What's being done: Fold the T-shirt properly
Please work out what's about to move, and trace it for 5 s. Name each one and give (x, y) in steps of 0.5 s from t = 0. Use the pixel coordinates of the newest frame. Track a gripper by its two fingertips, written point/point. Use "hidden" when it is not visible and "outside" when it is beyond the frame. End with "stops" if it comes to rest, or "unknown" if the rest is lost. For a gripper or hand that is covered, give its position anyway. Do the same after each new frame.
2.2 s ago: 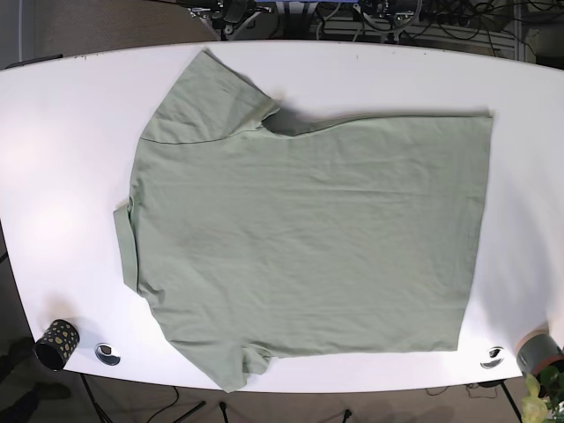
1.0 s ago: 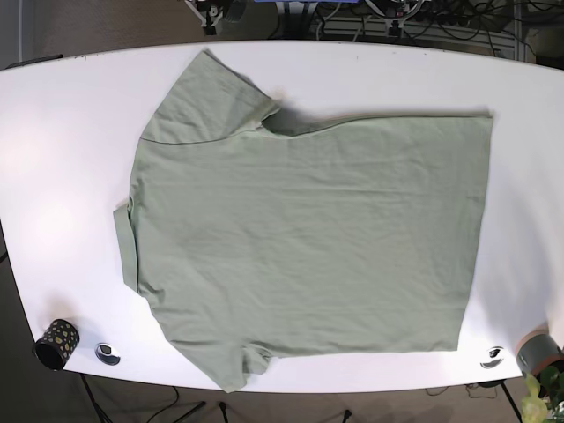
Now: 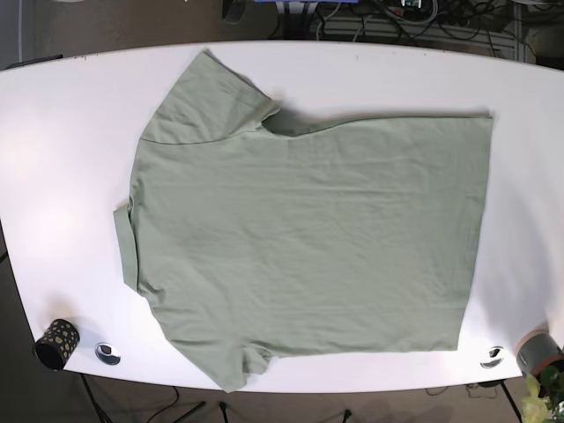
robot's left gripper: outside outside (432, 1)/(430, 1) (447, 36)/(429, 37) (454, 72)/(431, 73) (500, 95)/(481, 99) (507, 102)/(488, 107) (506, 102)/(487, 107) (514, 93)/(496, 98) (526, 93)/(510, 99) (510, 99)/(496, 105)
robot's right gripper: outside outside (186, 11)/(172, 14) (177, 62)/(163, 64) (194, 79)/(172, 77) (192, 77)/(176, 70) (196, 71)/(181, 63) (215, 74)/(200, 66) (206, 81)/(205, 81) stops

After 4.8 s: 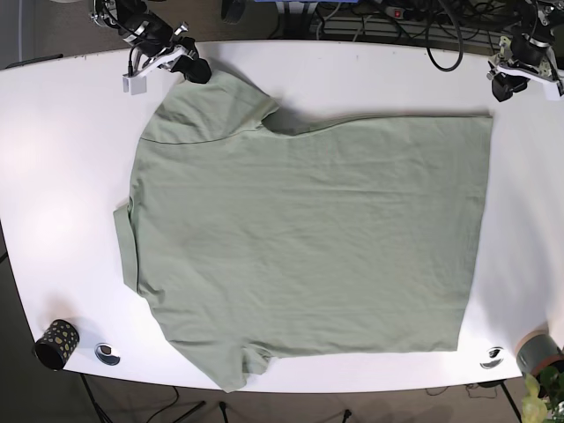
sage green T-shirt: (298, 231) (298, 231) (298, 231) (298, 232) (305, 219) (309, 195) (309, 193) (308, 211) (307, 231) (306, 236) (305, 241)
robot's left gripper: (516, 86)/(502, 93) (500, 111)/(487, 117) (488, 121)/(475, 127) (480, 128)/(479, 129) (489, 111)/(488, 111) (488, 77)/(487, 77) (495, 139)/(494, 139) (486, 179)/(485, 179) (490, 215)/(489, 215) (497, 237)/(496, 237) (485, 241)/(474, 242)
robot's right gripper: (203, 81)/(202, 81) (203, 81)/(203, 81) (203, 82)/(203, 82) (202, 90)/(202, 90) (197, 73)/(197, 73) (200, 45)/(199, 44) (181, 103)/(180, 103) (183, 165)/(182, 165) (190, 220)/(190, 220) (188, 255)/(187, 255) (184, 263)/(173, 259)

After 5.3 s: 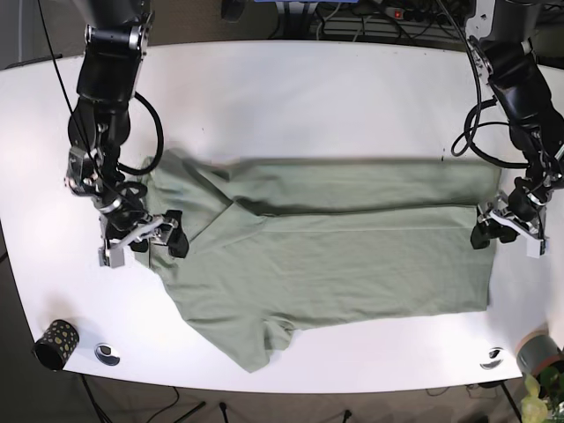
sage green T-shirt: (305, 244) (305, 244) (305, 244) (304, 243) (303, 241) (303, 241) (303, 241) (303, 241) (304, 232) (307, 200) (310, 176)
robot's left gripper: (503, 244)/(477, 247) (510, 199)/(482, 197) (489, 193)/(468, 191) (489, 191)/(481, 190) (493, 187)/(485, 186) (506, 191)/(484, 189) (508, 191)/(484, 189) (488, 192)/(483, 191) (487, 177)/(485, 176) (495, 146)/(493, 146) (511, 110)/(509, 110)
robot's right gripper: (182, 252)/(147, 246) (182, 179)/(150, 180) (170, 171)/(146, 170) (150, 171)/(145, 171) (145, 161)/(139, 161) (151, 166)/(121, 164) (164, 170)/(136, 166) (160, 166)/(154, 165) (156, 157)/(155, 157) (151, 117)/(150, 117) (155, 76)/(154, 76)

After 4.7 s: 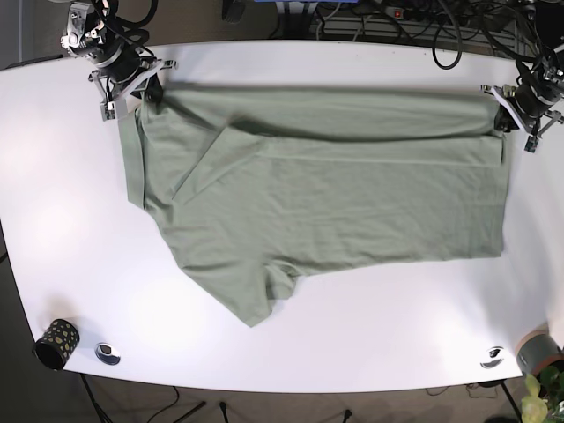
sage green T-shirt: (308, 182) (310, 172) (312, 162) (314, 154) (314, 154) (314, 154) (314, 154) (314, 154) (314, 154) (315, 156) (318, 160)
robot's left gripper: (502, 131)/(500, 131) (511, 103)/(509, 102) (524, 106)/(496, 95) (541, 153)/(511, 145) (542, 201)/(513, 199) (526, 235)/(498, 235) (517, 239)/(489, 238) (528, 238)/(495, 237) (528, 218)/(497, 222) (523, 223)/(493, 229) (499, 228)/(492, 229)
robot's right gripper: (154, 98)/(153, 98) (156, 69)/(155, 69) (170, 64)/(140, 63) (146, 123)/(117, 122) (143, 195)/(116, 192) (165, 248)/(139, 245) (185, 244)/(159, 242) (206, 244)/(184, 242) (196, 239)/(193, 239) stops

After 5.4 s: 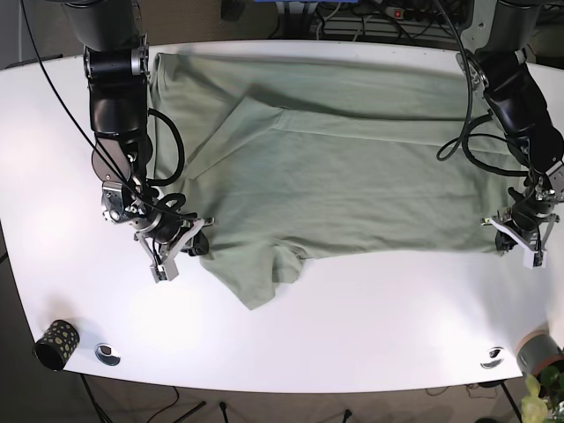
sage green T-shirt: (320, 163) (319, 153) (319, 144) (318, 126) (316, 120) stops
robot's left gripper: (504, 248)/(503, 248) (510, 248)/(509, 248) (512, 222)/(511, 222) (518, 184)/(516, 184) (522, 157)/(512, 155) (536, 172)/(502, 163) (511, 161)/(479, 154) (510, 157)/(479, 150) stops
robot's right gripper: (202, 248)/(199, 249) (196, 249)/(193, 250) (173, 214)/(170, 215) (173, 159)/(170, 160) (185, 132)/(173, 135) (179, 148)/(148, 154) (204, 180)/(176, 184) (226, 195)/(197, 201) (227, 192)/(220, 194) (199, 177)/(198, 177) (186, 140)/(185, 140)

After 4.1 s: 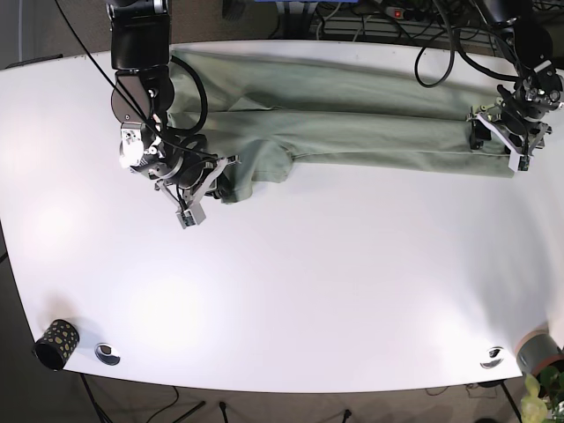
sage green T-shirt: (316, 120) (316, 118) (317, 117) (317, 117) (318, 117) (318, 118) (318, 157) (312, 162) (312, 162) (311, 162) (305, 164)
robot's left gripper: (507, 153)/(476, 148) (507, 154)/(476, 149) (507, 154)/(476, 149) (507, 154)/(476, 149) (507, 159)/(476, 154) (494, 152)/(464, 146) (496, 175)/(466, 172) (533, 185)/(496, 188) (518, 160)/(487, 169) (497, 167)/(481, 171) (487, 182)/(484, 182)
robot's right gripper: (223, 192)/(222, 193) (197, 171)/(196, 171) (181, 131)/(180, 131) (178, 100)/(167, 101) (207, 104)/(176, 113) (212, 127)/(183, 133) (205, 173)/(178, 177) (194, 178)/(166, 183) stops

